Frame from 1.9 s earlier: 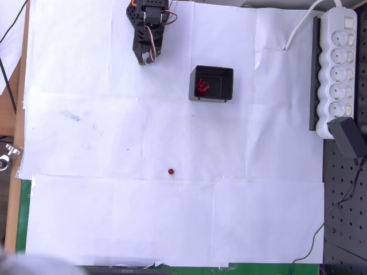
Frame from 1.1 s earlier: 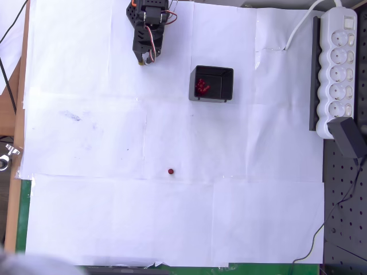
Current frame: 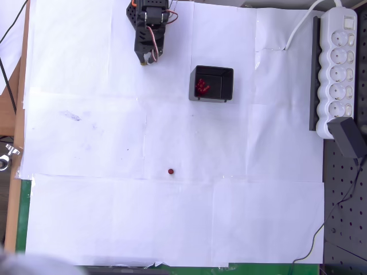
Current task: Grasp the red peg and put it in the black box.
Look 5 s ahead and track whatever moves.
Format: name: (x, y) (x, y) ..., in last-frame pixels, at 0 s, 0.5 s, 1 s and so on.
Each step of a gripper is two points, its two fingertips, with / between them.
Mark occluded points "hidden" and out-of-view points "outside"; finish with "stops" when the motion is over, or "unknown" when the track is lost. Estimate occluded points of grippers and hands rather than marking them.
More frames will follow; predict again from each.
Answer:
black robot gripper: (143, 64)/(149, 63) (144, 68)/(149, 67) (154, 66)/(159, 64) (151, 104)/(157, 103) (160, 146)/(165, 145) (164, 145)/(169, 144) (169, 143)/(173, 142) (167, 144)/(171, 144) (171, 148)/(175, 147) (174, 154)/(198, 147) (165, 158)/(191, 153)

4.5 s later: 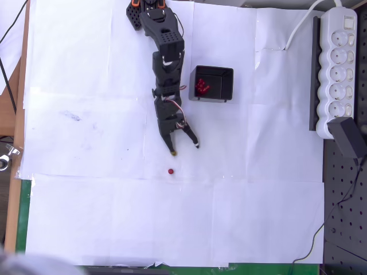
black robot gripper: (174, 154)/(198, 147) (165, 158)/(191, 153) (156, 163)/(184, 158) (152, 168)/(181, 163) (160, 173)/(189, 167) (161, 173)/(190, 168) (161, 173)/(190, 168) (162, 173)/(191, 168) (163, 174)/(192, 167) (163, 174)/(192, 167) (163, 174)/(183, 170)

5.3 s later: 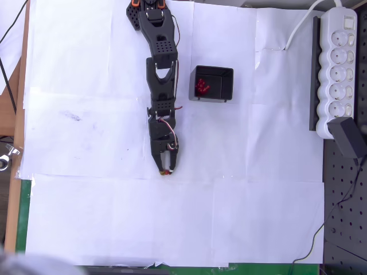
red peg: (166, 172) (175, 152) (183, 131) (191, 112) (200, 102) (208, 92) (211, 88) stops
black robot gripper: (163, 174)/(170, 173) (171, 153)/(178, 152) (180, 131)/(187, 130) (188, 112)/(197, 112) (199, 99)/(218, 103) (209, 86)/(239, 94) (213, 82)/(238, 87) (194, 88)/(201, 87) (160, 92)/(165, 91) (150, 78)/(155, 77) (143, 64)/(147, 64)

